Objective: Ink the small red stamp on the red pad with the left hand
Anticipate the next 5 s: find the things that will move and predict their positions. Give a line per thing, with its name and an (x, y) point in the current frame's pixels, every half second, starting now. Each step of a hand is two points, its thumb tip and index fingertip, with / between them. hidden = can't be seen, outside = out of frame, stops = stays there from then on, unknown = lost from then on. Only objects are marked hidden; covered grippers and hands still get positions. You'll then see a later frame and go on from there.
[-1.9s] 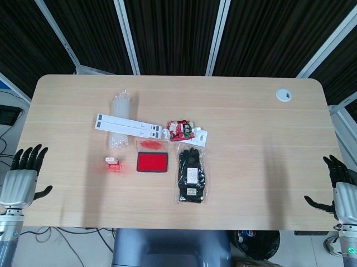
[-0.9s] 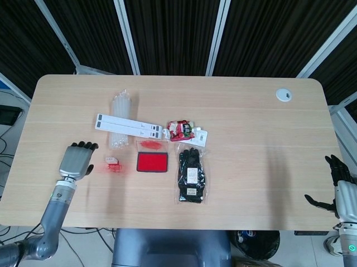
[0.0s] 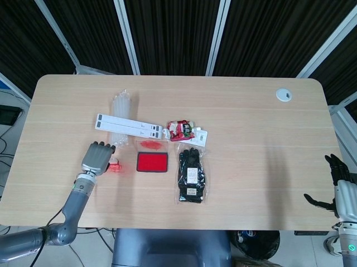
small red and white stamp: (113, 163) (113, 163) (113, 163) (113, 163) (114, 163) (124, 162) (139, 161) (147, 163) stops
left hand: (109, 165)/(114, 148) (110, 164)/(116, 150) (111, 164)/(117, 152) (111, 164)/(117, 153) (112, 163)/(117, 153) (122, 163)/(128, 152) (137, 162)/(144, 151) (145, 164)/(153, 154) stops

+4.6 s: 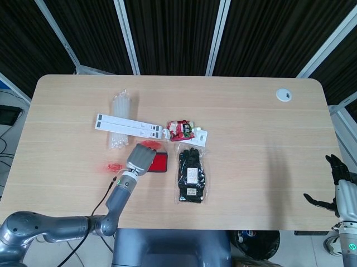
small red and white stamp: (148, 163) (148, 163) (147, 162) hidden hidden hidden (133, 162) (119, 164) (117, 166) stops
left hand: (146, 164)/(155, 154) (146, 164)/(155, 154) (145, 163)/(154, 153) (145, 164)/(154, 154) (145, 164)/(154, 154) (142, 163)/(150, 153) (131, 163)/(139, 153) (117, 165)/(125, 156) stops

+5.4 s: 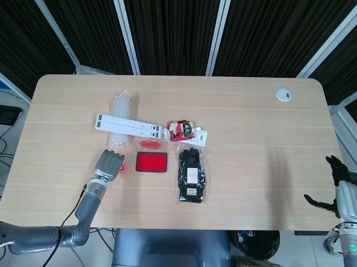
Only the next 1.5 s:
left hand: (115, 167)/(123, 157) (115, 167)/(123, 156) (115, 169)/(124, 153) (112, 173)/(122, 150)

